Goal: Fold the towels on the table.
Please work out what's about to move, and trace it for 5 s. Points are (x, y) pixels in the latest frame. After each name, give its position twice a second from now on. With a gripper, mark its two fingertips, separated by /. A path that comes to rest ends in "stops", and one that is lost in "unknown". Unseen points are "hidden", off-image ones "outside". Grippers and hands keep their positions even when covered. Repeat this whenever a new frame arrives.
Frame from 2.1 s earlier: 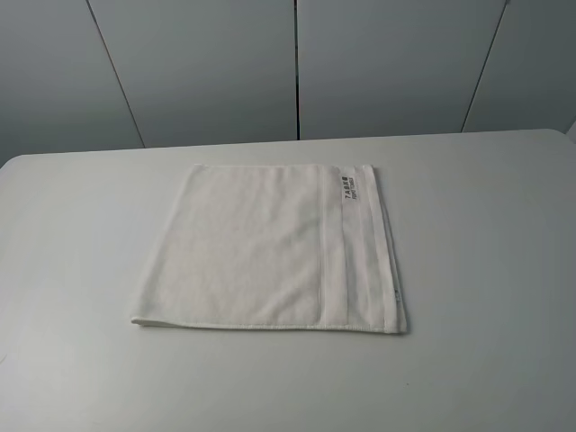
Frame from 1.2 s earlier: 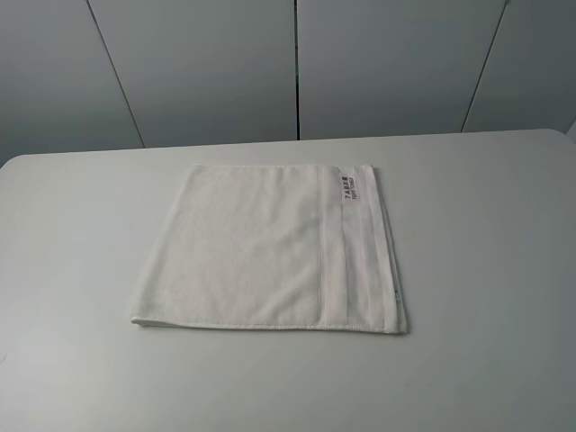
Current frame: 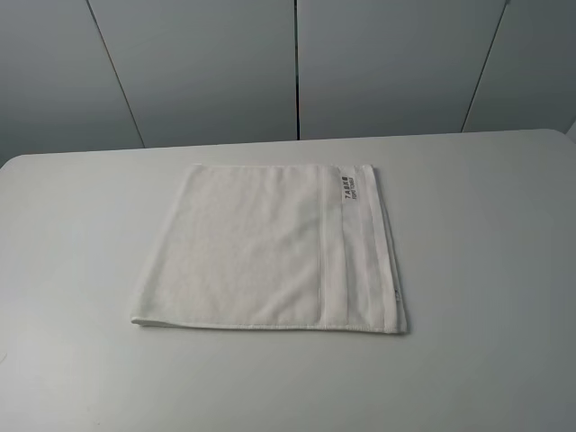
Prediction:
left gripper: outside outside outside outside outside outside (166, 232)/(201, 242) (138, 279)/(172, 284) (109, 325)/(143, 327) (102, 342)/(133, 343) (108, 346)/(135, 349)
right gripper: outside outside outside (534, 58)/(564, 47) (472, 114)/(507, 99) (410, 170)/(449, 152) (360, 222)/(402, 202) (369, 254)/(409, 237) (379, 287)/(416, 273) (380, 299)/(416, 287) (377, 299)/(411, 288)

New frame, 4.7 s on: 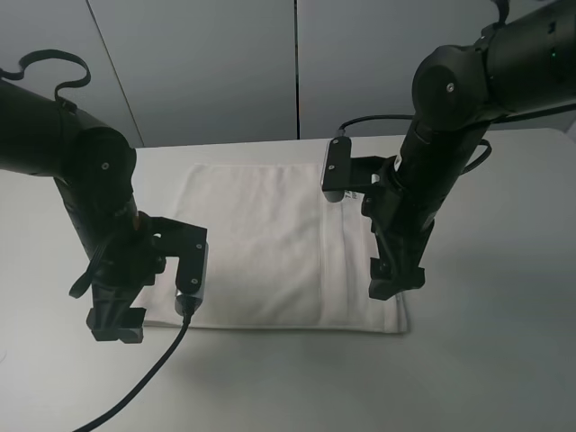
left gripper: (105, 340)/(134, 342) (110, 350)/(135, 354) (113, 355)/(136, 360) (114, 355)/(137, 359) (115, 354)/(138, 357) (116, 352)/(139, 355) (116, 352)/(140, 355) (116, 352)/(140, 355) (117, 352)/(140, 355) (121, 347)/(134, 348) (129, 343)/(137, 343)
right gripper: (378, 299)/(413, 287) (377, 300)/(410, 289) (376, 299)/(407, 289) (375, 301)/(406, 291) (377, 315)/(407, 304) (381, 338)/(410, 325) (389, 358)/(417, 347) (383, 354)/(408, 352) (399, 349)/(409, 349) (395, 348)/(404, 349) (384, 347)/(394, 348)

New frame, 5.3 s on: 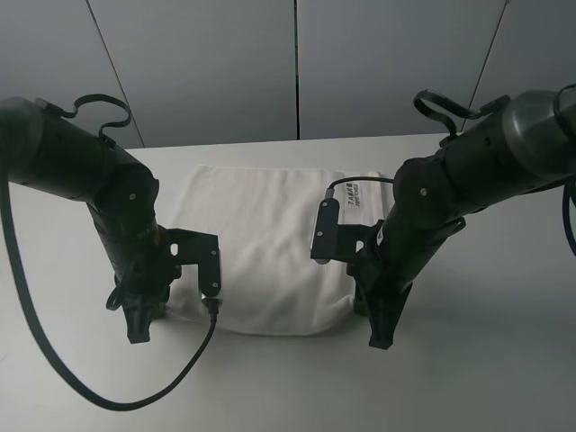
white towel: (273, 252) (272, 258) (280, 267) (282, 264) (288, 258) (296, 250) (298, 244) (298, 237) (298, 230) (299, 236) (299, 237)
left gripper: (135, 342)/(144, 341) (132, 348)/(141, 347) (120, 342)/(131, 340) (121, 328)/(133, 323) (147, 302)/(157, 296) (176, 266)/(185, 259) (187, 246)/(196, 239) (192, 232)/(200, 226) (196, 218)/(204, 213) (195, 192)/(204, 224) (177, 187)/(195, 207)
right gripper: (374, 346)/(385, 348) (376, 353)/(387, 355) (411, 369)/(424, 373) (408, 350)/(422, 357) (387, 314)/(399, 323) (371, 270)/(380, 281) (363, 247)/(372, 258) (359, 232)/(367, 243) (355, 217)/(362, 227) (353, 214)/(380, 223) (359, 206)/(407, 209)

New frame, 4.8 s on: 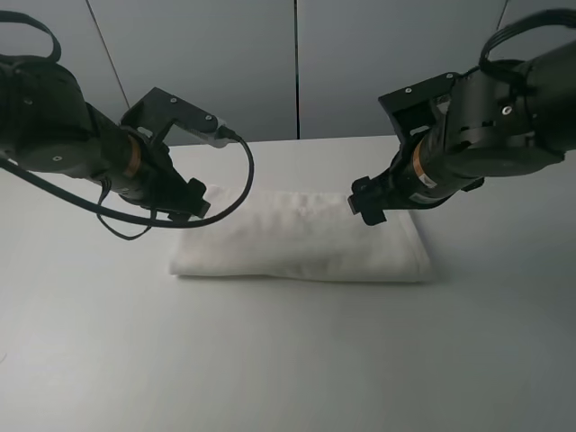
left gripper: (202, 187)/(204, 214) (129, 189)/(178, 193) (137, 201)/(184, 216) (143, 217)/(186, 235) (145, 223)/(186, 241) stops
right gripper: (353, 209)/(373, 224) (372, 200)/(475, 180) (364, 218)/(436, 202) (366, 229)/(432, 219) (364, 236)/(429, 228) (364, 245)/(426, 237) (370, 243)/(431, 239) (371, 241)/(426, 236) (372, 240)/(418, 232) (372, 237)/(411, 227) (372, 229)/(404, 218)

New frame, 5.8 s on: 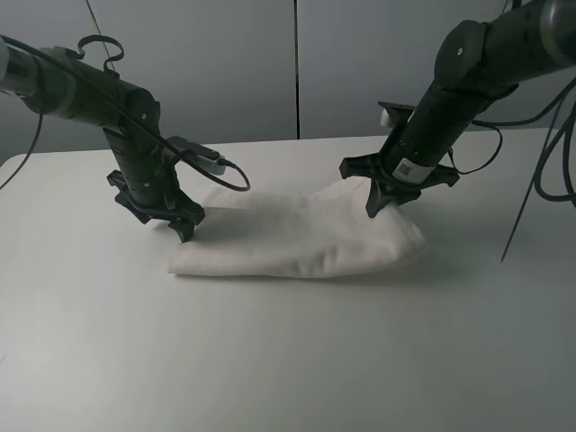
white towel: (296, 232) (274, 233) (255, 233) (249, 235) (243, 236) (241, 234) (239, 231) (241, 233) stops
left gripper: (145, 223)/(186, 241) (145, 223)/(186, 241) (145, 224)/(186, 241) (145, 225)/(187, 242) (146, 226)/(187, 242) (149, 192)/(191, 210) (153, 150)/(195, 168) (150, 141)/(193, 159) (135, 109)/(180, 129) (71, 38)/(122, 59) (0, 85)/(33, 100)
right gripper: (371, 216)/(394, 205) (323, 204)/(348, 195) (280, 195)/(307, 188) (254, 196)/(281, 192) (230, 197)/(256, 195) (229, 192)/(258, 192) (228, 187)/(260, 188) (214, 182)/(262, 189) (227, 160)/(289, 162) (325, 95)/(397, 69) (421, 103)/(507, 89)

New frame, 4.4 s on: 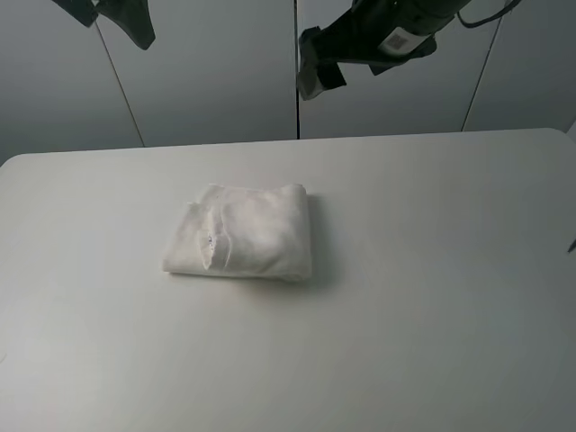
left gripper: (89, 26)/(146, 49) (0, 85)/(33, 100) outside outside outside outside outside outside outside outside outside
right gripper: (306, 98)/(374, 74) (399, 88)/(487, 58) (456, 128)/(540, 140) outside outside outside outside outside outside outside outside

